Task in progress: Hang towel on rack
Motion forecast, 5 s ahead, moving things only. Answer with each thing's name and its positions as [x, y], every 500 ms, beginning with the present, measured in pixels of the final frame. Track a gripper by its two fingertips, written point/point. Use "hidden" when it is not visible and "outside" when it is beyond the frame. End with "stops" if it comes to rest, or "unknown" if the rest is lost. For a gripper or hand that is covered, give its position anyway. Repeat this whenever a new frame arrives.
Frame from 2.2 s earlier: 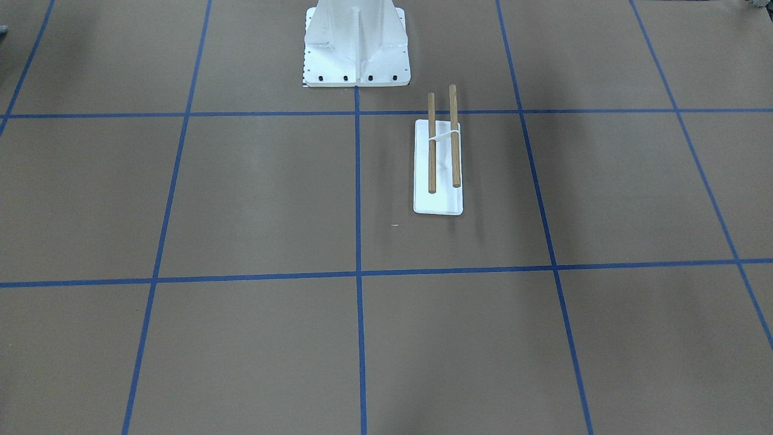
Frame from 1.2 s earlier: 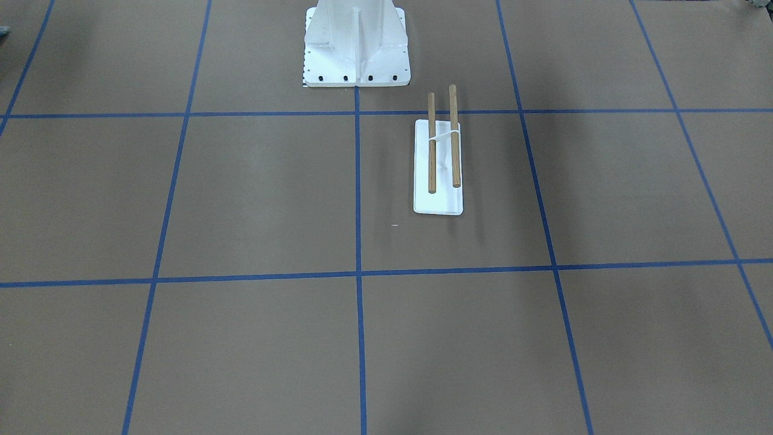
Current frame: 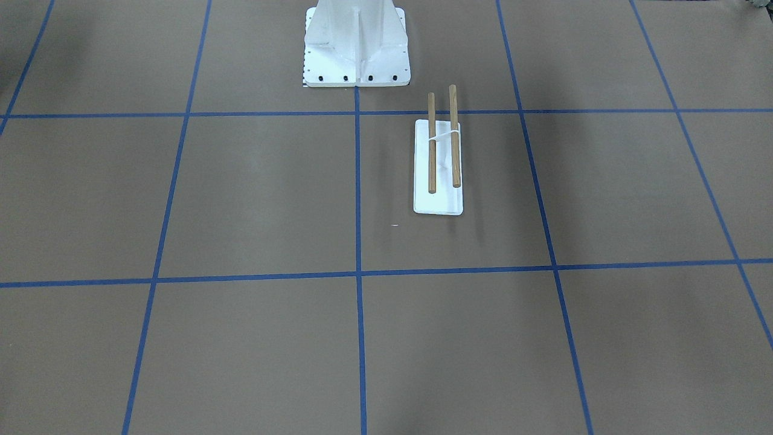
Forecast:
blue towel: hidden hidden hidden [60, 267] [152, 244] [245, 220] [292, 213] [327, 209] [347, 210] [361, 211] [368, 208]
robot's left gripper: outside outside outside outside outside/[766, 196] [716, 241]/[664, 220] [600, 235]/[560, 236] [523, 213]/[503, 240] [466, 212]/[464, 251] [418, 200]/[414, 236] [404, 194]/[400, 226]
robot's right gripper: outside outside outside outside [86, 238]/[84, 239] [229, 194]/[227, 195] [304, 167]/[303, 169] [323, 170]/[321, 171] [347, 171]/[344, 173] [363, 166]/[361, 167] [375, 161]/[373, 162]

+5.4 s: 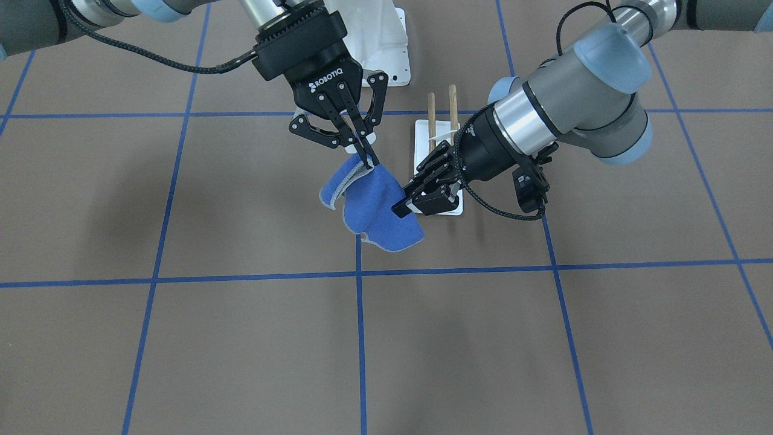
blue towel: [373, 205] [378, 212] [391, 196] [409, 168] [426, 144] [435, 147] [443, 149] stops
robot's left gripper: [398, 201]/[396, 217] [398, 209]/[398, 210] [405, 200]/[405, 201] [423, 159]/[423, 159] [434, 129]/[434, 129] [447, 129]/[447, 129] [465, 131]/[458, 140] [489, 149]/[480, 159] [534, 171]/[519, 187] [621, 205]/[600, 207] [721, 228]/[685, 220]
robot's right gripper: [375, 162]/[373, 163] [382, 149]/[352, 164] [318, 154]/[258, 176] [240, 212]/[178, 220] [182, 254]/[120, 258] [63, 283]/outside outside outside outside outside outside

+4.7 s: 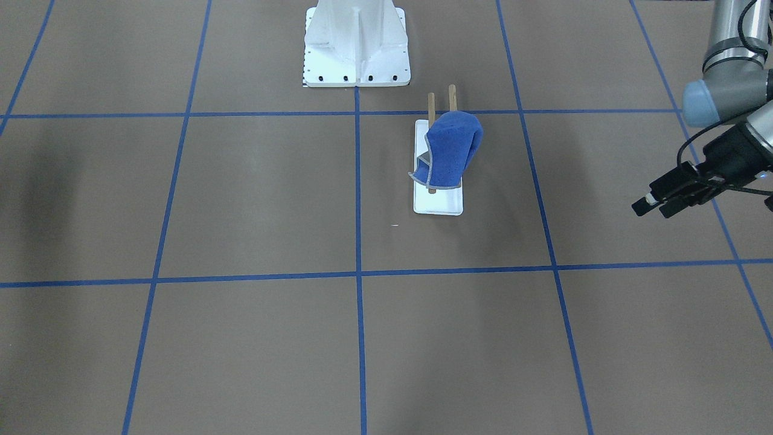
robot's left gripper: [655, 214]/[631, 211] [749, 234]/[706, 225] outside/[760, 210] outside outside outside outside outside outside stops

